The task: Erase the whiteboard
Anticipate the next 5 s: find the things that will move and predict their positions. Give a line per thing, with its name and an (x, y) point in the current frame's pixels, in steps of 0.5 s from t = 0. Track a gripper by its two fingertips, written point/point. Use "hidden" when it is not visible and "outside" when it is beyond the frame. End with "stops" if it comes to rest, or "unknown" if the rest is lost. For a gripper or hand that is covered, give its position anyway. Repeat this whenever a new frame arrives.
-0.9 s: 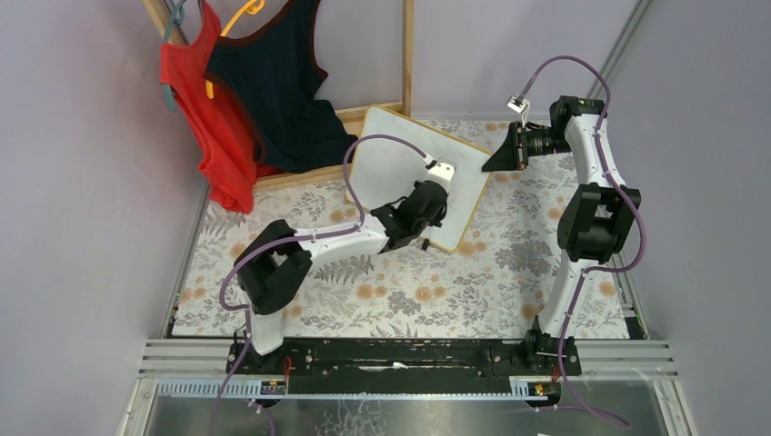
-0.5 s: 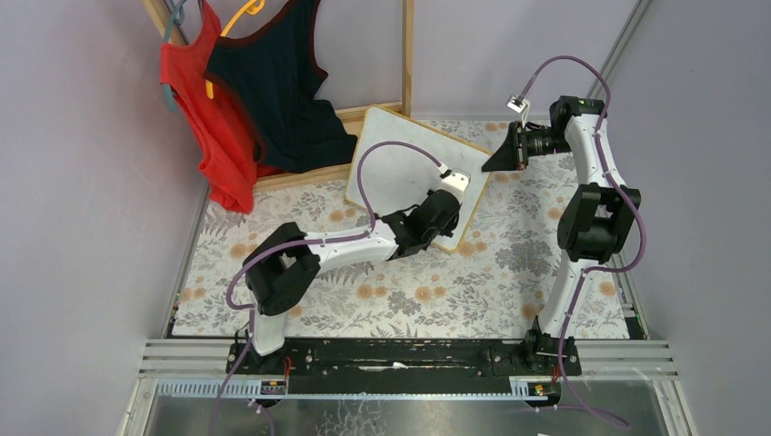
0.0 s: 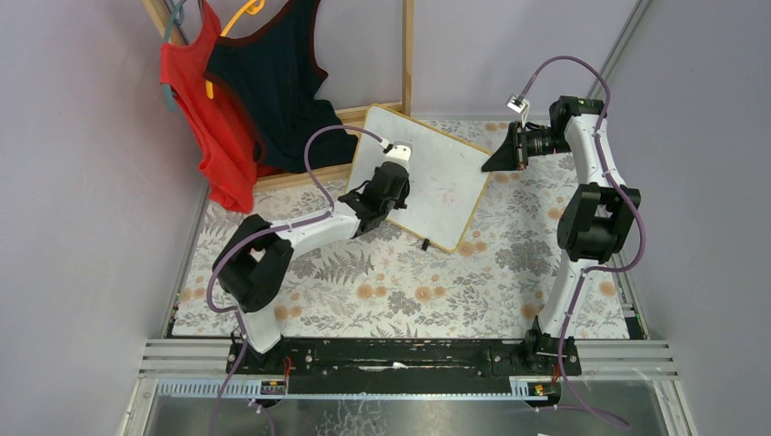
robot's left gripper: (399, 188)/(400, 188) (443, 195)/(444, 195) (459, 202)/(460, 203) (412, 182)/(413, 182) (385, 186)/(386, 186) (376, 201)/(377, 202) (371, 208)/(372, 208) (363, 203)/(365, 203) (343, 206)/(344, 206) (328, 202)/(329, 202) (324, 210)/(326, 209)
robot's right gripper: (482, 169)/(482, 169) (482, 169)/(482, 169) (482, 169)/(482, 169) (482, 170)/(482, 170) (481, 170)/(481, 170) (478, 175)/(479, 174) (477, 178)/(480, 174) (503, 163)/(509, 158) (527, 193)/(546, 187) (534, 211)/(556, 212) (536, 203)/(557, 207)

